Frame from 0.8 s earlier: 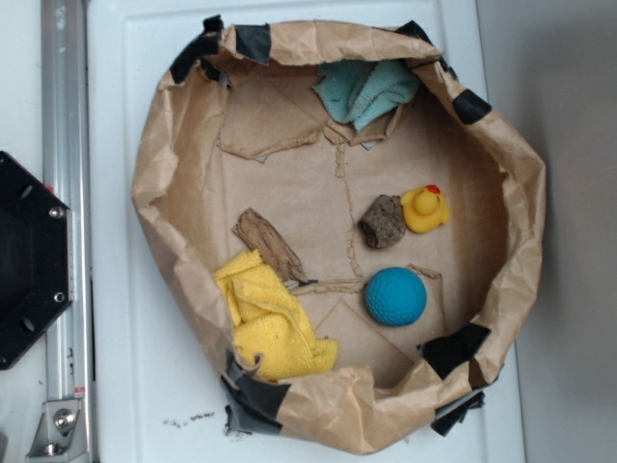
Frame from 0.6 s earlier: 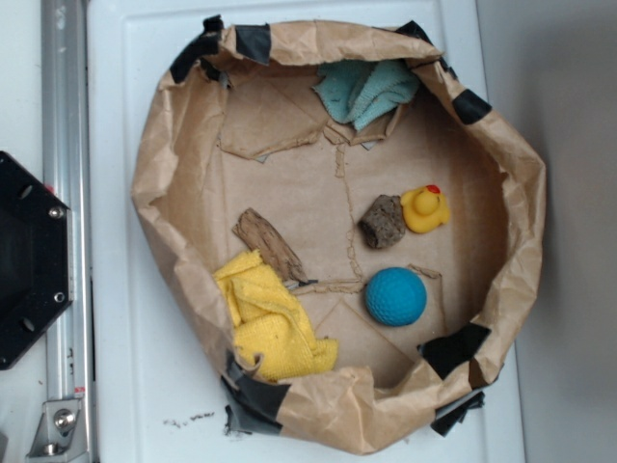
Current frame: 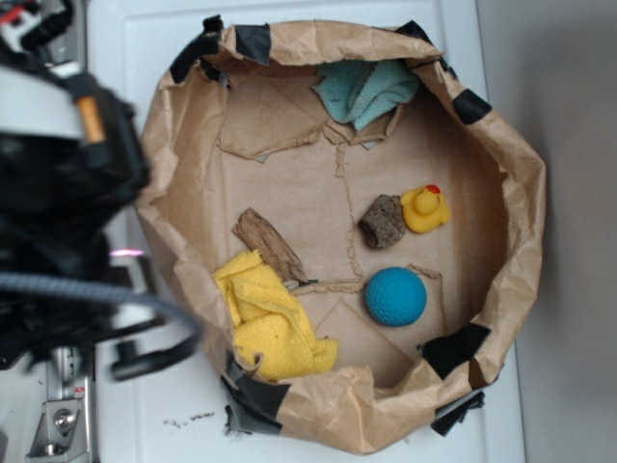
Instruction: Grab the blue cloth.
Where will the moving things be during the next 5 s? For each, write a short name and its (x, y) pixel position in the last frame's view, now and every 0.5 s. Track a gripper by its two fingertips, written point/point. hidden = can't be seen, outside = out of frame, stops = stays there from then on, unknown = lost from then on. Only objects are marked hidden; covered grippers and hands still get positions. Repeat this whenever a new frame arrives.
light blue cloth: (365, 92) (365, 92) (365, 92) (362, 93) (362, 94) (364, 108) (366, 123) hidden (368, 127) (367, 135) (370, 137)
black robot gripper: (101, 145)/(127, 270) (221, 124)/(288, 241) (309, 96)/(391, 195) (346, 73)/(392, 134) (363, 80)/(385, 113) (367, 99)/(381, 119) (365, 130)/(376, 150) (350, 129)/(378, 195) (316, 98)/(371, 197) (326, 83)/(377, 157) (353, 99)/(383, 145)

